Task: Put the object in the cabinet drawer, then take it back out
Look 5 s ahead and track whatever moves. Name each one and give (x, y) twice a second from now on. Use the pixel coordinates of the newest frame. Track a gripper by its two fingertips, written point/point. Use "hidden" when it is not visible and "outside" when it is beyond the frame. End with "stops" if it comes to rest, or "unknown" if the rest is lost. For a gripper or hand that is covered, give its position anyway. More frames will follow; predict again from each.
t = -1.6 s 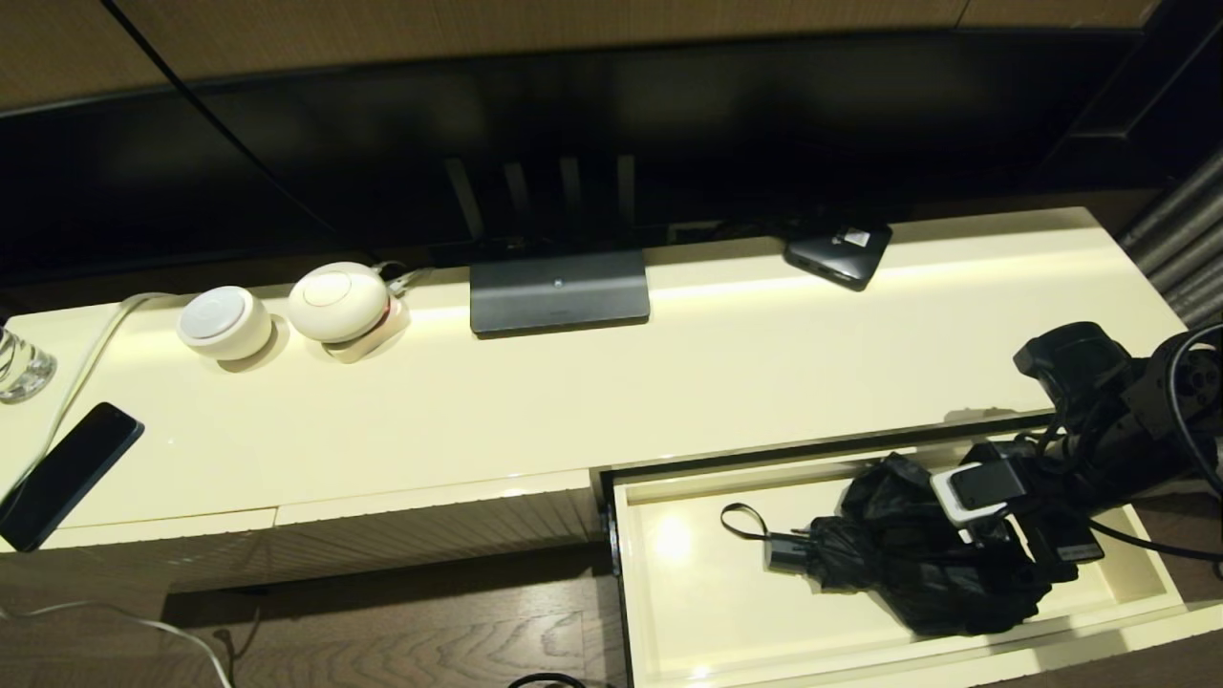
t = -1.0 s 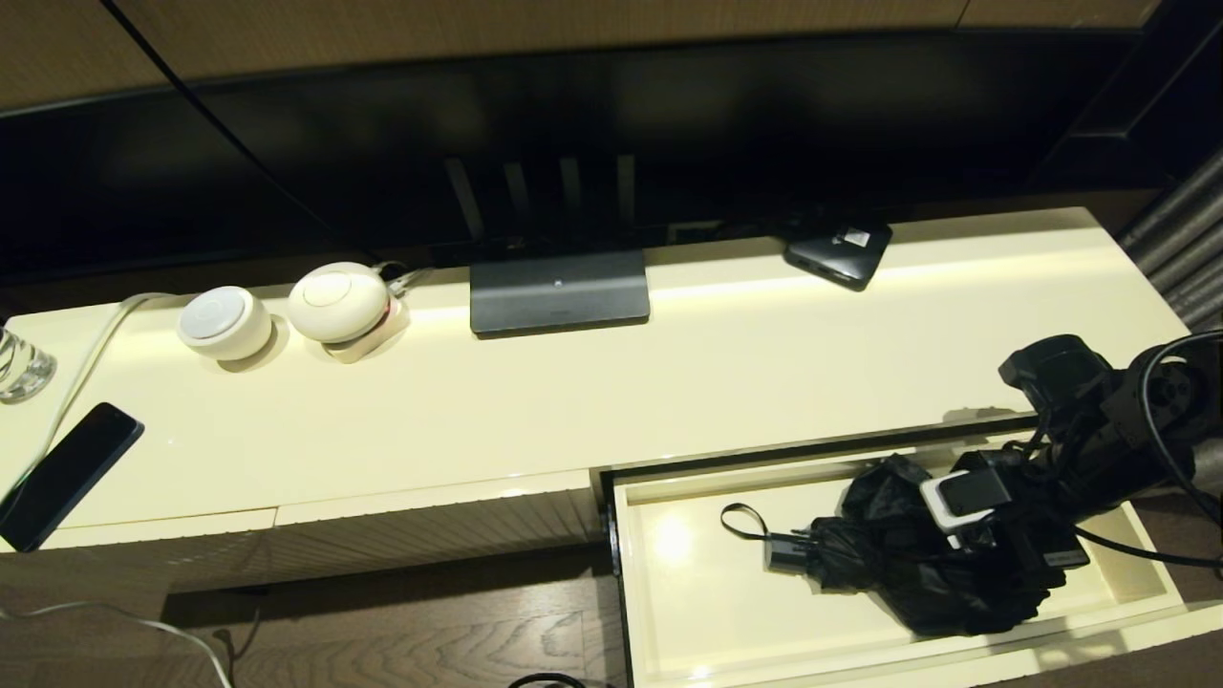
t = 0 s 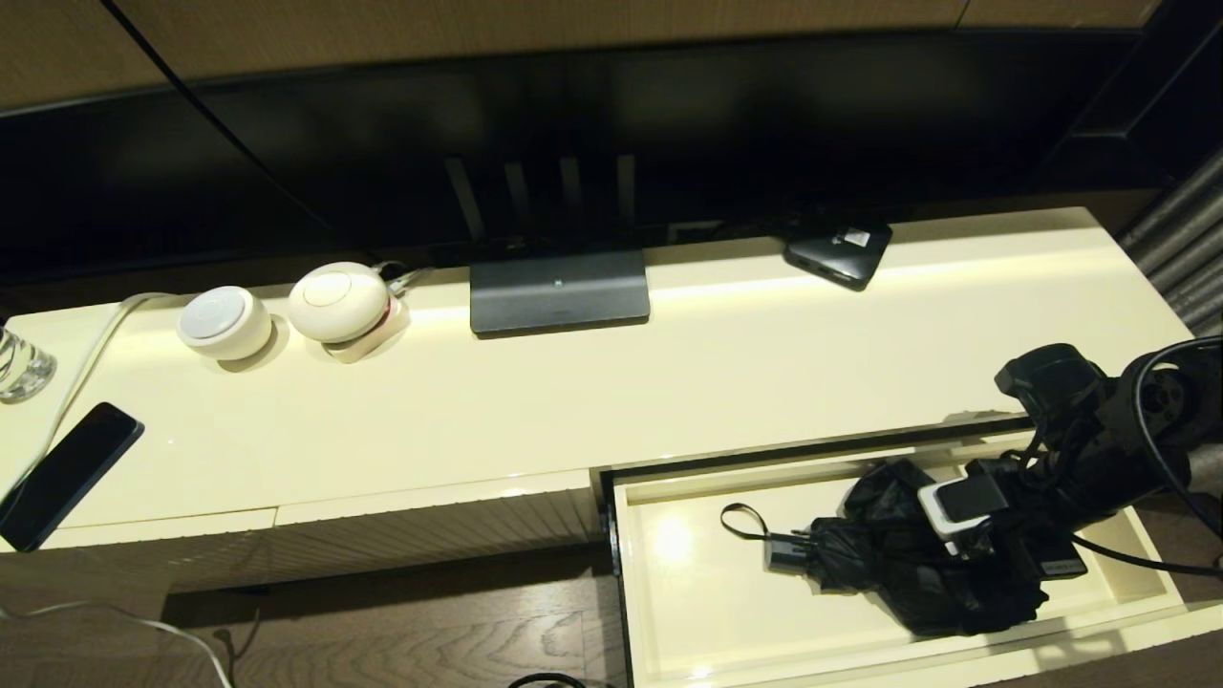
black folding umbrella: (921, 548) (922, 553) (926, 554) (948, 543) (981, 523) (1005, 457) (965, 374) (933, 334) stops
robot's right gripper: (970, 583)/(940, 518) (956, 553)/(954, 551) (964, 561)/(963, 558) (1002, 545)/(1001, 542) (1056, 524)/(1054, 520) (1100, 451)/(1099, 447) (1049, 367)/(1049, 363) (981, 320)/(981, 317) (958, 317)/(959, 299) (964, 340)/(968, 275) (967, 322)/(980, 235)

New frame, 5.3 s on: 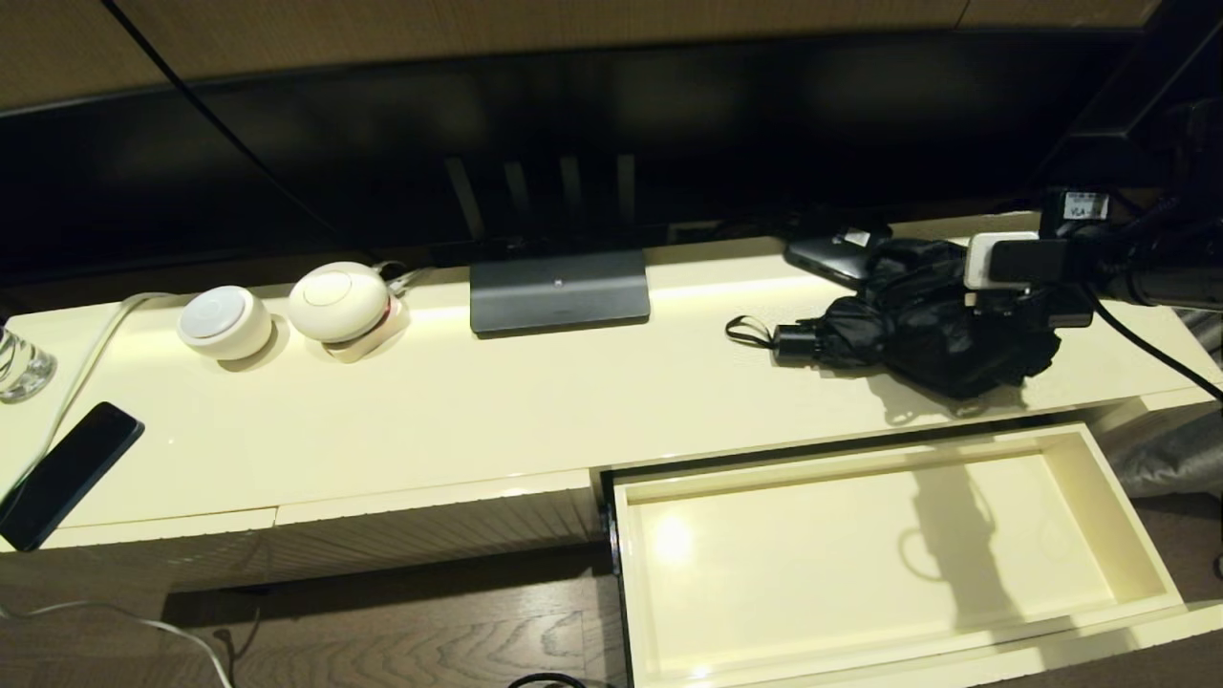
robot's right gripper: (973, 310)/(991, 217) (982, 312)/(1002, 213) (986, 317)/(1007, 215) (989, 307)/(1015, 200) (998, 279)/(1036, 166) (1029, 305)/(1067, 184) (1064, 422)/(1069, 371) (1081, 658)/(1080, 655) outside outside outside

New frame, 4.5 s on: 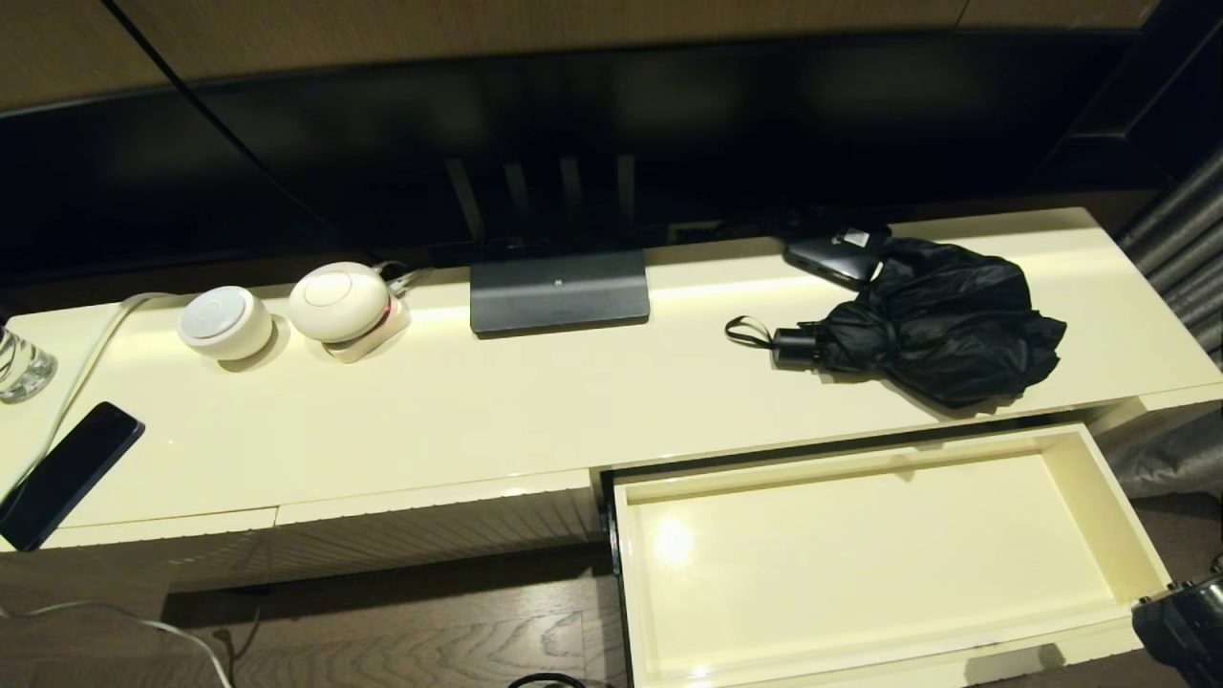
cream cabinet drawer: (894, 566) (892, 558) (890, 551) (886, 537) (877, 508) (869, 476) (860, 447) (854, 425) stops
robot's right gripper: outside outside outside (922, 650)/(921, 648) (909, 598)/(908, 595) (899, 551)/(899, 549) (883, 507)/(883, 505) (873, 476)/(873, 474) (871, 466)/(871, 465) (895, 497)/(894, 495) (968, 574)/(968, 572)

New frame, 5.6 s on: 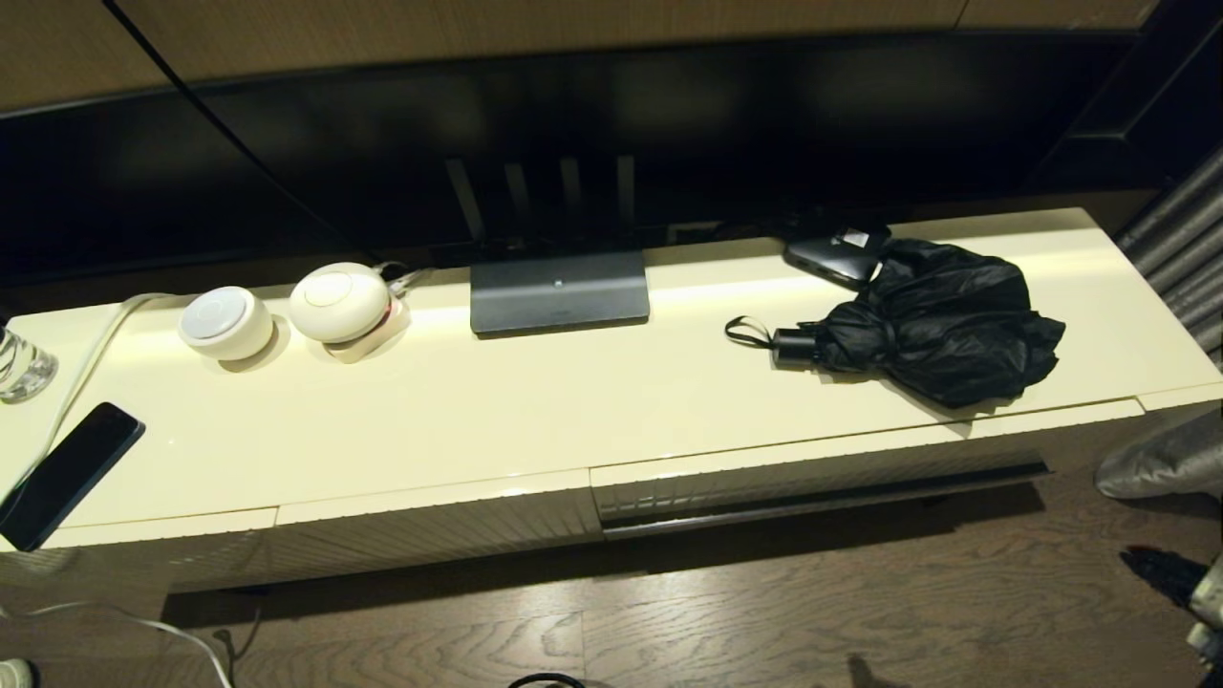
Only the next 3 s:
robot's right gripper: (1128, 554)/(1130, 552) outside outside outside outside stops

